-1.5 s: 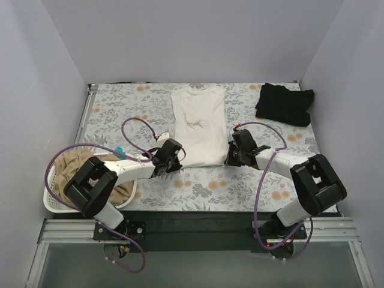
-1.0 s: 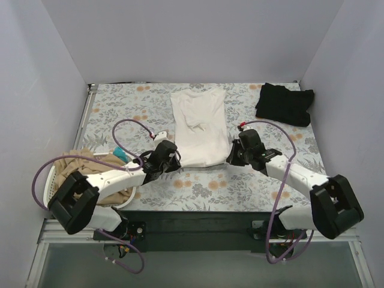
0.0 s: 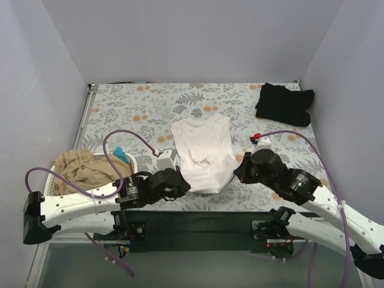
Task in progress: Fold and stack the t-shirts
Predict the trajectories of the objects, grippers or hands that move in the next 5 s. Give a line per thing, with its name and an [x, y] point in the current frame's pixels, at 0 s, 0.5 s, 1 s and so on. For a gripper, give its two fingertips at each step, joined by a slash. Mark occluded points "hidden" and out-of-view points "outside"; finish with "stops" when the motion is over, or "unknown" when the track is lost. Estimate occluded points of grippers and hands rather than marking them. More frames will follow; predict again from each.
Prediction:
white t-shirt with black print: [205, 154] [206, 152] [208, 151] [208, 150] [208, 149] [207, 147] [206, 144] [206, 140] [205, 137] stops
robot's left gripper: [189, 185]/[190, 185] [192, 177]/[194, 176] [191, 166]/[193, 165] [185, 157]/[186, 157] [182, 151]/[183, 151] [180, 147]/[181, 146] [179, 143]/[180, 142] [177, 135]/[180, 132] [169, 114]/[178, 106] [172, 143]/[183, 137] [177, 151]/[188, 147]
robot's right gripper: [235, 171]/[235, 171] [237, 159]/[237, 159] [237, 149]/[237, 149] [236, 138]/[236, 138] [233, 132]/[233, 132] [230, 126]/[230, 126] [227, 122]/[227, 122] [224, 116]/[226, 116] [220, 99]/[233, 100] [230, 124]/[240, 125] [230, 131]/[241, 131]

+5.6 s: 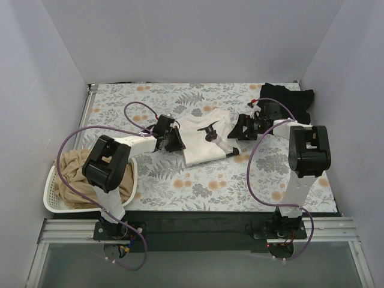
white t-shirt with black print: [205, 137] [205, 137] [208, 137] [212, 127] [233, 113] [261, 101] [275, 95] [279, 95] [284, 95] [284, 100] [284, 100]
robot's left gripper: [181, 149]/[185, 147] [183, 148]/[185, 147] [183, 147]/[191, 143] [177, 147]/[187, 143] [168, 152]/[179, 149] [162, 165]/[173, 161] [161, 170]/[172, 166] [160, 171]/[171, 167] [159, 173]/[170, 169] [158, 174]/[169, 170] [157, 168]/[168, 165]
robot's right gripper: [228, 136]/[238, 138] [217, 134]/[226, 135] [215, 137]/[215, 137] [223, 118]/[223, 118] [244, 102]/[244, 102] [265, 85]/[265, 85] [280, 81]/[280, 81] [287, 82]/[287, 82] [295, 84]/[298, 84] [300, 90]/[321, 93] [285, 105]/[306, 111]

